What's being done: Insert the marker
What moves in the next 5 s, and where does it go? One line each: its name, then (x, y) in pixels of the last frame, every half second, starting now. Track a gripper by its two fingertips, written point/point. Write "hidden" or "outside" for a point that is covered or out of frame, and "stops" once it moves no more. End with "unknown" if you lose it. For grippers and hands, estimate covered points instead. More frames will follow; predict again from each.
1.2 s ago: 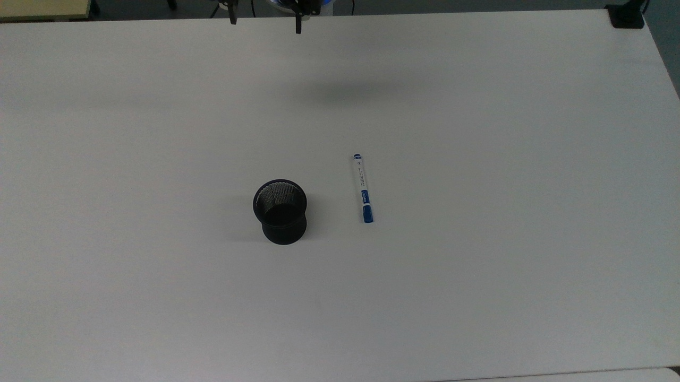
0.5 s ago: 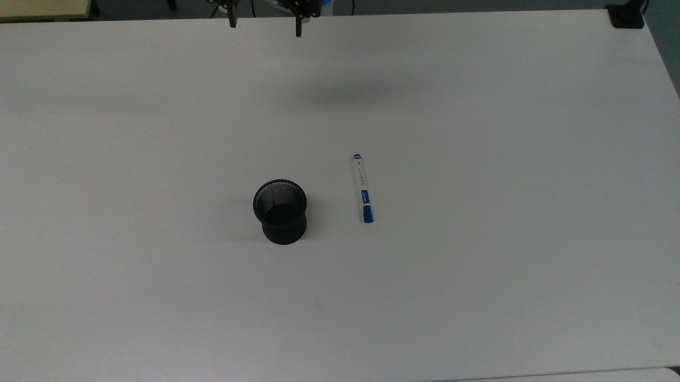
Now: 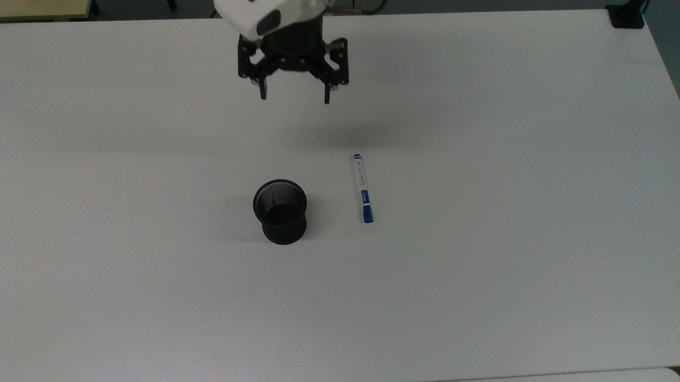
blue and white marker: (363, 188) (363, 188) (363, 188) (363, 188) (362, 190) (348, 187) (309, 183) (277, 195) (271, 203) (273, 209) (272, 209)
gripper: (266, 93)/(323, 98) (321, 153)/(372, 154) (330, 182)/(372, 183) (343, 207)/(379, 209) (356, 213)/(364, 213) (343, 210)/(352, 211) (298, 201)/(308, 202) (258, 219)/(269, 222) (254, 223)/(263, 225) (259, 230)/(269, 232) (258, 231)/(278, 235)

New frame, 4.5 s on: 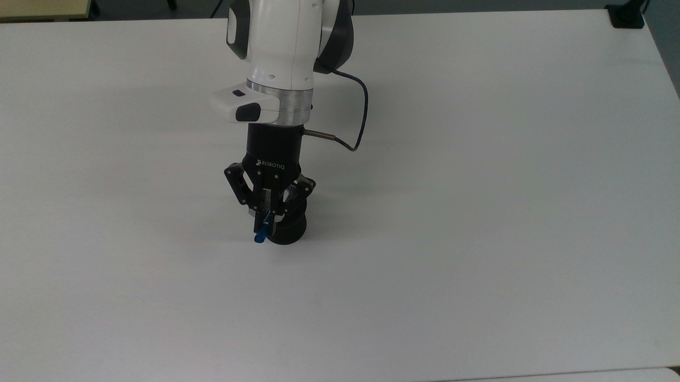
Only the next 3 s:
gripper: (259, 230)/(269, 233) (257, 230)/(279, 235) (247, 214)/(303, 226) (254, 216)/(309, 227) (280, 195)/(335, 209) (283, 137)/(338, 156) (277, 82)/(334, 96)

